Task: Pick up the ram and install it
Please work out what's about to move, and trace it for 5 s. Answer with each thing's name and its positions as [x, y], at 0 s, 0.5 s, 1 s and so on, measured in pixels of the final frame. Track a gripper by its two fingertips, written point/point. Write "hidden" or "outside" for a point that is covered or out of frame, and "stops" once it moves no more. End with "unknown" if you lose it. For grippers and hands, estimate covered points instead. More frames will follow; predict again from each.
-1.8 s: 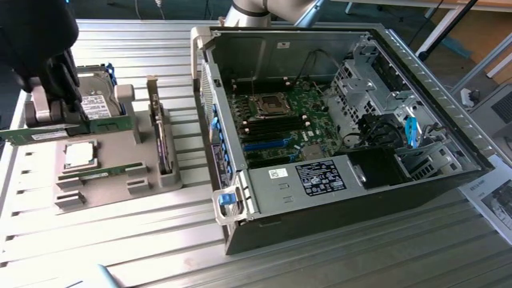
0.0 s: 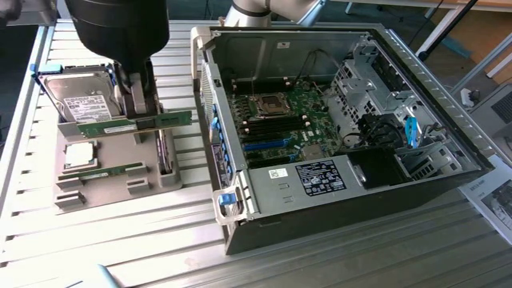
green RAM stick: [135, 124] [148, 124] [164, 123] [184, 122] [206, 120] [225, 118] [242, 117] [257, 115] [274, 113] [293, 112] [310, 110]
black robot gripper: [145, 125]/[145, 120] [158, 125]/[158, 120] [174, 124]/[174, 119] [193, 122]/[193, 118] [214, 120]/[214, 116] [234, 119]/[233, 114] [250, 117]/[249, 113] [265, 116]/[264, 111] [281, 114]/[280, 109] [299, 112]/[298, 108] [317, 110]/[316, 106]

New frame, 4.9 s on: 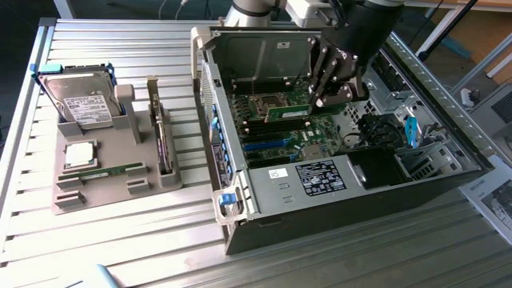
green RAM stick: [309, 110] [317, 109] [322, 108] [322, 106] [322, 104] [322, 102] [321, 100] [316, 101] [311, 103] [307, 108] [302, 112]
black robot gripper: [315, 110]/[314, 106] [324, 110]/[323, 105] [329, 109]/[329, 104] [329, 107]/[328, 102] [329, 105]/[328, 100] [328, 102]/[328, 98] [327, 101]/[326, 97] [321, 101]/[321, 97] [317, 103]/[316, 99] [313, 108]/[312, 104] [309, 112]/[308, 108]

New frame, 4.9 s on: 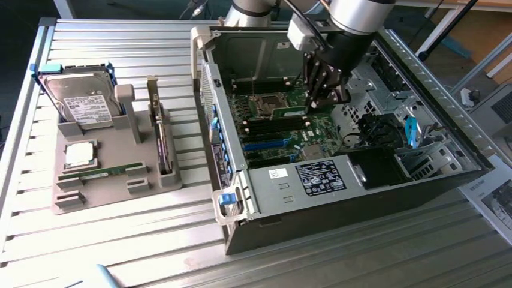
green RAM stick: [303, 112] [299, 114] [294, 117] [290, 119] [286, 121] [283, 121] [280, 121] stops
black robot gripper: [310, 111]/[309, 107] [305, 114]/[304, 110] [301, 117]/[300, 113] [296, 119]/[295, 116] [292, 121]/[292, 117] [289, 120]/[288, 117] [286, 120]/[285, 117] stops

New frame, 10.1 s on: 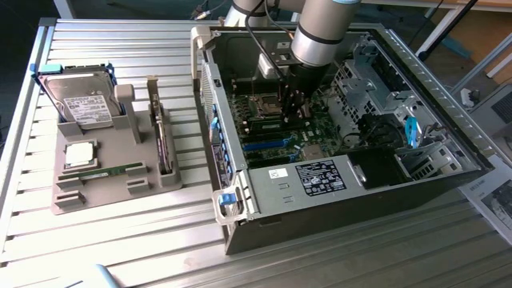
black robot gripper: [285, 125]/[284, 122] [285, 126]/[283, 120] [287, 124]/[284, 117] [289, 121]/[286, 114] [292, 115]/[290, 108] [296, 109]/[293, 102] [300, 103]/[297, 96] [303, 98]/[300, 90] [309, 95]/[306, 88] [316, 94]/[314, 88] [322, 94]/[320, 89]

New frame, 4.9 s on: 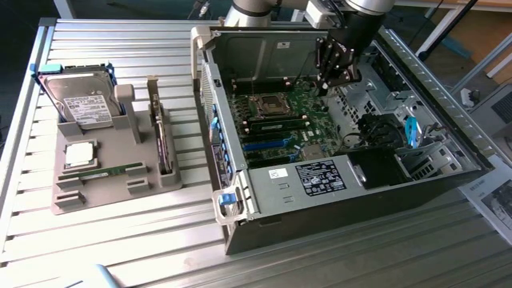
black robot gripper: [322, 94]/[320, 89] [322, 94]/[321, 90] [322, 94]/[321, 90] [320, 97]/[318, 94] [316, 102]/[315, 98] [314, 106]/[312, 102] [312, 109]/[310, 106] [310, 113]/[308, 110] stops

